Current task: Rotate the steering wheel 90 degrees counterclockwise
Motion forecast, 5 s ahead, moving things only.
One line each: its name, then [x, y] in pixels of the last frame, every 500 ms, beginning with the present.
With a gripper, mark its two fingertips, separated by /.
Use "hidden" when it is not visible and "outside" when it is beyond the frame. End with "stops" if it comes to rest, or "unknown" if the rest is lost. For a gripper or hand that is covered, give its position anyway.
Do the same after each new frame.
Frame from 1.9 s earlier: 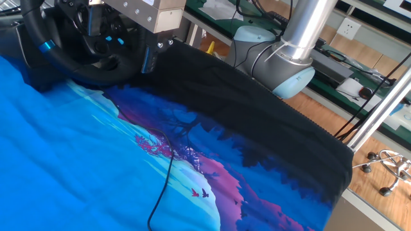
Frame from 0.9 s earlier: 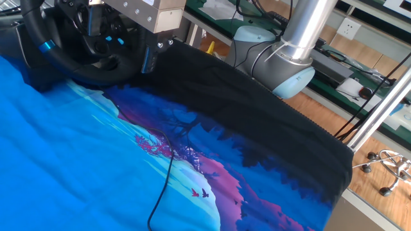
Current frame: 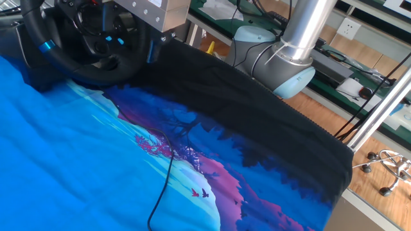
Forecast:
robot gripper: [107, 31]/[151, 62] [117, 34]/[145, 55] [124, 40]/[137, 49] [127, 43]/[134, 47] [128, 44]/[133, 47] [129, 45]/[133, 47] [129, 46]/[134, 48] [130, 46]/[134, 49] stops

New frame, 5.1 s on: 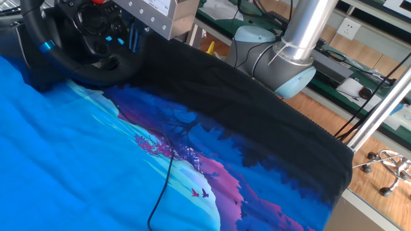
robot gripper: [132, 49]/[136, 51] [132, 50]/[137, 52] [133, 51]/[137, 53] [135, 52]/[140, 55] [140, 54]/[144, 57] [143, 56]/[148, 58] stops

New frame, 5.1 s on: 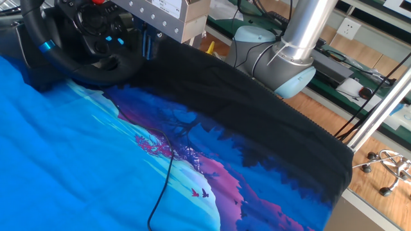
robot gripper: [145, 56]/[149, 59] [145, 56]/[149, 59] [145, 56]/[149, 59] [145, 56]/[149, 59] [145, 56]/[149, 59] [145, 56]/[149, 58] [144, 56]/[149, 58] [145, 57]/[150, 60] [147, 60]/[152, 62] [149, 62]/[154, 64] [151, 62]/[155, 64]

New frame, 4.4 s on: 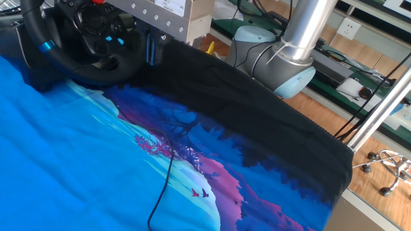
robot gripper: [149, 62]/[153, 64] [151, 62]/[155, 64] [152, 62]/[157, 64] [153, 61]/[157, 64] [154, 61]/[158, 63] [155, 60]/[159, 63] [153, 55]/[158, 57] [155, 44]/[160, 47] [145, 41]/[148, 45] [140, 36]/[142, 40] [141, 36]/[144, 40]

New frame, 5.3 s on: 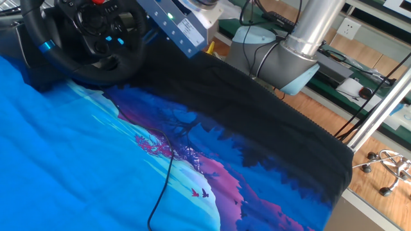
robot gripper: [144, 39]/[146, 43] [153, 46]/[156, 49] [163, 52]/[166, 56] [168, 56]/[172, 59] [169, 54]/[173, 57] [167, 50]/[171, 53] [166, 46]/[170, 49] [166, 42]/[170, 45] [164, 39]/[168, 43] [163, 39]/[167, 42] [156, 38]/[160, 41]

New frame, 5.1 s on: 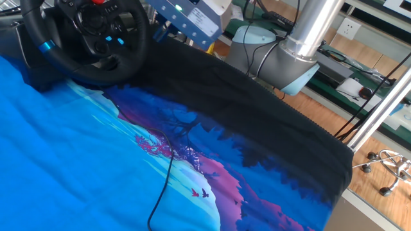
robot gripper: [154, 38]/[158, 41] [144, 34]/[147, 38] [146, 37]/[150, 40] [125, 41]/[128, 45] [124, 40]/[127, 44] [125, 38]/[128, 42] [126, 35]/[129, 39] [118, 31]/[121, 34] [116, 27]/[119, 31] stops

